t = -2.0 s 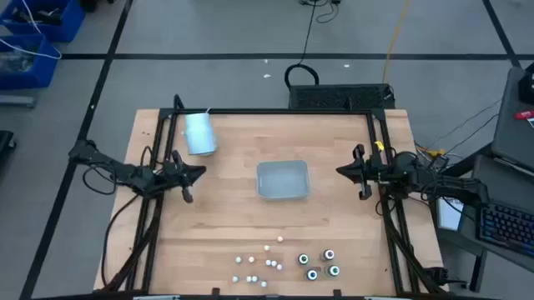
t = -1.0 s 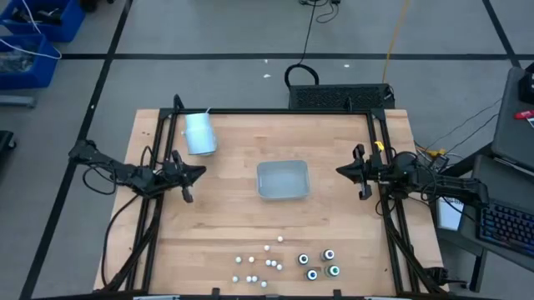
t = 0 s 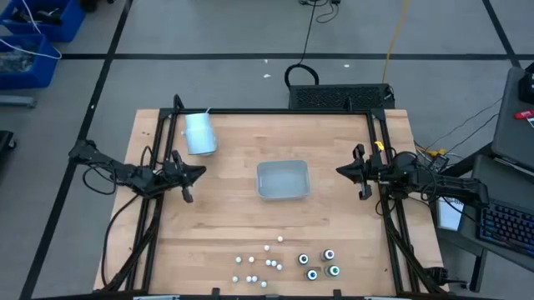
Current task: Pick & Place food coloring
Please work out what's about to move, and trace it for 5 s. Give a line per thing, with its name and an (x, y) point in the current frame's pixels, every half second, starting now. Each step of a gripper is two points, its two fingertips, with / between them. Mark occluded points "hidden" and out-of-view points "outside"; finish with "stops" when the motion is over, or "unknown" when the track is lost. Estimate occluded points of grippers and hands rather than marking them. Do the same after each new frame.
robot's right gripper: (335, 171)/(335, 171) (335, 171)/(335, 171) (335, 171)/(335, 171) (335, 171)/(335, 171) (339, 170)/(339, 170) (337, 164)/(337, 162) (342, 218)/(341, 212) (359, 256)/(359, 250) (348, 260)/(348, 254) (344, 277)/(341, 261) (338, 281)/(334, 266)

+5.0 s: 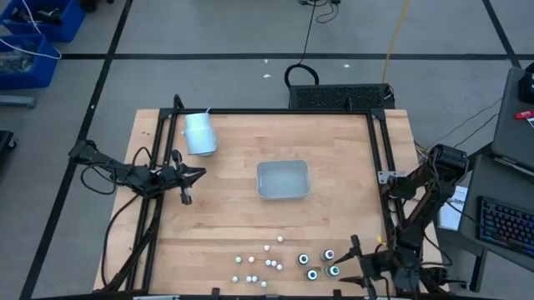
green food coloring bottle: (332, 270) (332, 270) (332, 270) (333, 271) (334, 260) (336, 232) (327, 212) (309, 202) (288, 191) (264, 173) (260, 164)
robot's right gripper: (338, 281)/(334, 266) (338, 281)/(333, 266) (333, 279)/(329, 265) (332, 275)/(330, 268) (342, 277)/(339, 269) (345, 238)/(343, 230) (328, 209)/(328, 201) (311, 208)/(311, 201) (284, 186)/(285, 179) (260, 171)/(261, 164) (257, 163)/(259, 157)

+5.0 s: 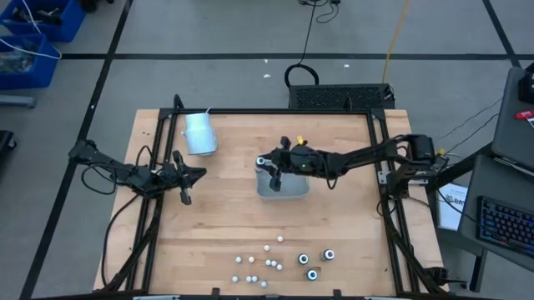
green food coloring bottle: (260, 164) (262, 167) (261, 171) (264, 172) stops
robot's right gripper: (257, 163)/(259, 157) (258, 166)/(260, 160) (257, 169)/(259, 163) (260, 171)/(262, 165) (259, 173)/(260, 167) (257, 174)/(258, 169) (257, 175)/(259, 168) (257, 177)/(259, 169) (264, 165)/(266, 155) (290, 173)/(289, 172) (297, 170)/(297, 170)

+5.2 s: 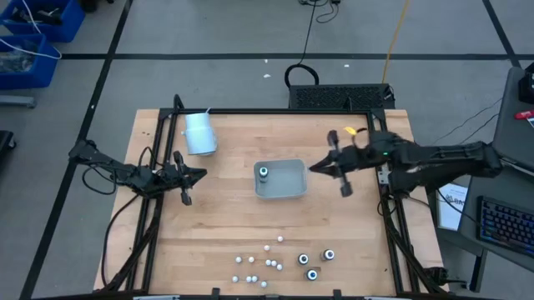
robot's left gripper: (207, 170)/(208, 173) (207, 170)/(208, 173) (208, 173)/(209, 176) (223, 184)/(223, 187) (269, 211)/(269, 214) (297, 233)/(297, 236) (304, 254)/(303, 257) (308, 253)/(304, 265) stops
robot's right gripper: (312, 166)/(312, 166) (325, 179)/(325, 179) (325, 184)/(325, 184) stops

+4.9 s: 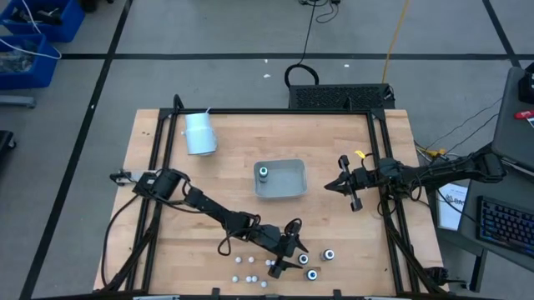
dark blue food coloring bottle: (302, 259) (302, 259) (303, 259) (293, 247) (281, 233) (269, 219) (262, 210) (260, 205) (262, 196) (263, 184) (263, 183)
robot's left gripper: (309, 254)/(303, 269) (309, 255)/(304, 268) (308, 257)/(305, 265) (306, 249)/(303, 257) (292, 233)/(289, 241) (270, 215)/(268, 223) (263, 203)/(262, 211) (262, 201)/(262, 209) (265, 184)/(266, 191) (265, 176)/(266, 184) (265, 175)/(266, 183)

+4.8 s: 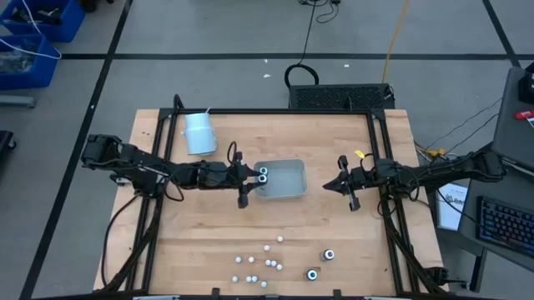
robot's left gripper: (265, 175)/(266, 182) (265, 176)/(266, 184) (269, 182)/(270, 189) (268, 180)/(269, 187) (262, 181)/(263, 188) (263, 181)/(264, 188) (264, 181)/(265, 191) (270, 178)/(271, 190) (257, 169)/(258, 182) (236, 165)/(236, 166) (205, 148)/(205, 148)

